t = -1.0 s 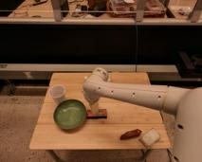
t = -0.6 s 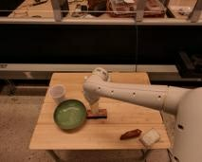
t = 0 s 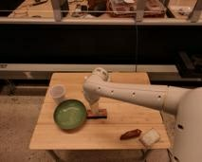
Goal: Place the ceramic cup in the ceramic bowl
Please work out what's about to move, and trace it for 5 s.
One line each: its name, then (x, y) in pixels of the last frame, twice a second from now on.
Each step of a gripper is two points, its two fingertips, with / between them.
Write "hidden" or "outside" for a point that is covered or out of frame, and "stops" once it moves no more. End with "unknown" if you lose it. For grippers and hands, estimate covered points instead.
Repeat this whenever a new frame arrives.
robot's right gripper: (92, 109)/(82, 92) (92, 109)/(82, 92) (92, 109)/(81, 92) (88, 102)/(71, 90) (86, 99)/(68, 89) (84, 92)/(65, 85) (84, 91)/(65, 85) (79, 89)/(60, 86) (78, 89)/(59, 87) (72, 92)/(54, 91) (68, 94)/(60, 93)

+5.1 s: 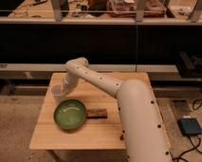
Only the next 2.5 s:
white cup: (59, 93) (53, 83) (60, 95) (66, 110) (66, 112) (68, 111)
robot's right gripper: (67, 93)/(61, 93) (60, 85)/(59, 85) (67, 96)/(66, 96) (77, 111)/(68, 111) (83, 112)/(62, 112) (81, 107)/(59, 106)

